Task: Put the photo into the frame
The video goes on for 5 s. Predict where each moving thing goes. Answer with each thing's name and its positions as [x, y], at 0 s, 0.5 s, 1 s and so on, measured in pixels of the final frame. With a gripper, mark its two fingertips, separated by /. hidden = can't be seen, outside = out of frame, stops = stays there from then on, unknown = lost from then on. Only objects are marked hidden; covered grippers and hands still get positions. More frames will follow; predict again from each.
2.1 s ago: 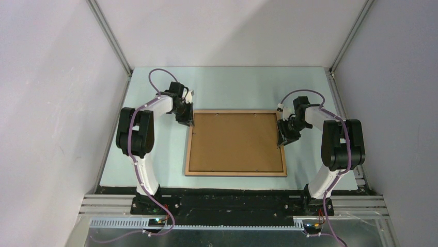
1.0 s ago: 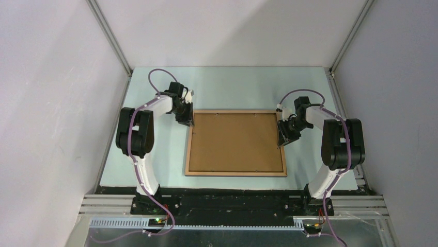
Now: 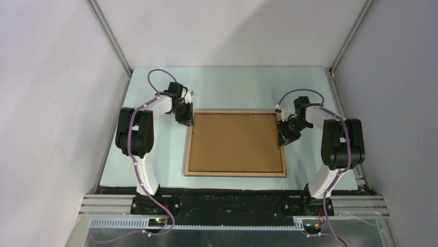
picture frame with beach photo: [235, 143] [235, 143] [235, 143] [235, 143] [236, 136] [238, 128] stops
robot's left gripper: [191, 125]/[193, 125] [191, 125]/[193, 125] [191, 125]/[193, 125] [191, 125]/[193, 125] [191, 123]/[193, 122] [194, 109]/[197, 108] [191, 108]/[199, 106] [169, 108]/[186, 113] [160, 124]/[178, 131] stops
robot's right gripper: [279, 146]/[284, 145] [281, 145]/[287, 144] [282, 140]/[289, 139] [279, 139]/[284, 139] [279, 135]/[281, 135] [280, 121]/[283, 122] [279, 115]/[289, 114] [257, 142]/[265, 131] [247, 158]/[251, 146] [248, 159]/[251, 149] [250, 158]/[252, 152]

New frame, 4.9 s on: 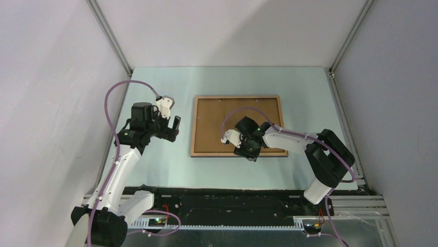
picture frame with beach photo: [239, 126] [242, 126] [241, 124] [241, 123] [241, 122] [242, 122] [242, 122] [238, 123] [234, 125] [230, 126] [230, 126]
robot's left gripper: [159, 124]/[177, 131] [164, 123]/[181, 133] [176, 118]/[190, 135] [201, 122]/[205, 144] [218, 122]/[218, 140] [225, 125]/[224, 133] [224, 128]/[224, 132] [221, 125]/[222, 129] [218, 123]/[219, 127] stops
robot's right gripper: [250, 159]/[252, 151] [249, 155]/[249, 155] [247, 148]/[247, 148] [246, 140]/[246, 140] [248, 136]/[248, 136] [251, 135]/[251, 135] [252, 132]/[254, 128] [262, 127]/[272, 111] [264, 135]/[272, 114] [260, 135]/[267, 113] [258, 129]/[260, 120]

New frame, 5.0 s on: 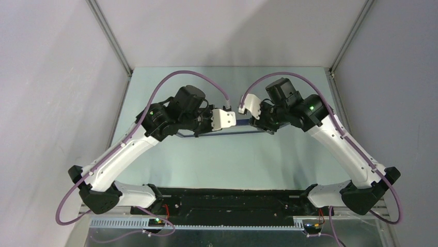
picture frame with beach photo: [230, 126] [231, 128] [236, 123] [245, 112] [255, 107] [252, 116] [249, 120] [248, 122] [248, 124] [244, 125] [238, 125]
robot's left gripper: [215, 123]/[215, 127] [212, 118]/[213, 127] [198, 88]/[208, 111] [187, 97]/[202, 115] [187, 108]/[202, 120] [196, 119]/[211, 128] [203, 125]/[217, 130] [205, 127]/[219, 130] [206, 129]/[220, 131] [209, 132]/[222, 133] [211, 126]/[224, 128]
robot's right gripper: [258, 128]/[260, 120] [258, 129]/[258, 123] [257, 118]/[259, 114] [272, 102]/[274, 101] [280, 106]/[282, 107] [277, 121]/[279, 122] [278, 128]/[283, 132] [277, 128]/[285, 134] [278, 130]/[289, 136] [277, 135]/[291, 137] [270, 145]/[283, 144]

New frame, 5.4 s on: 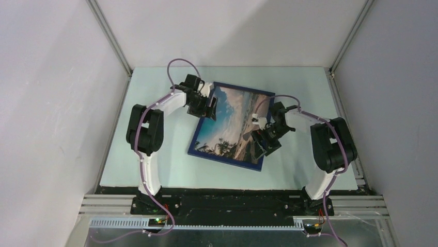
robot's left gripper: [201, 117]/[215, 120] [183, 111]/[199, 117] [195, 129]/[206, 144] [207, 137]/[214, 155] [211, 139]/[217, 157] [207, 140]/[214, 159] [205, 142]/[211, 160] [194, 133]/[201, 149] [184, 130]/[192, 146] [179, 129]/[190, 143] [176, 131]/[190, 142]
robot's right gripper: [255, 159]/[265, 155] [258, 145]/[269, 140] [266, 103]/[281, 101] [266, 90]/[280, 88] [262, 94]/[275, 91] [257, 97]/[269, 94] [262, 101]/[273, 99] [274, 114]/[286, 111] [276, 128]/[288, 125] [276, 135]/[288, 130] [276, 140]/[288, 133]

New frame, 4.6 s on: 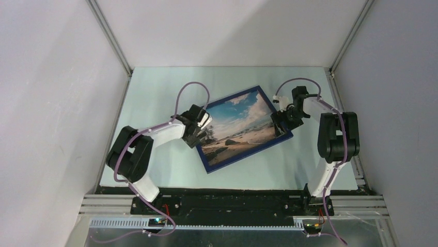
robot's left gripper: [178, 129]/[190, 143] [176, 132]/[190, 143] [174, 135]/[190, 140] [173, 135]/[190, 137] [173, 134]/[190, 135] [174, 129]/[191, 129] [181, 118]/[197, 119] [175, 113]/[192, 114] [155, 113]/[174, 114] [133, 119]/[155, 118] [125, 125]/[149, 123]
robot's right gripper: [276, 137]/[288, 131] [276, 140]/[288, 134] [276, 138]/[290, 135] [273, 124]/[287, 123] [270, 126]/[283, 126] [272, 138]/[285, 138] [267, 142]/[280, 141] [268, 140]/[281, 140] [280, 127]/[295, 128] [304, 119]/[324, 120] [318, 128]/[341, 132]

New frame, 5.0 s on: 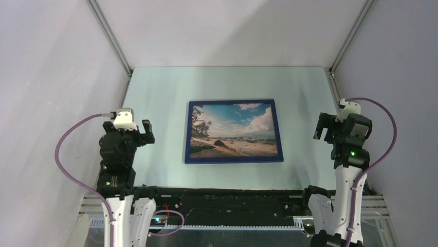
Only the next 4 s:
robot's left gripper: [125, 125]/[149, 124] [135, 129]/[157, 129] stops

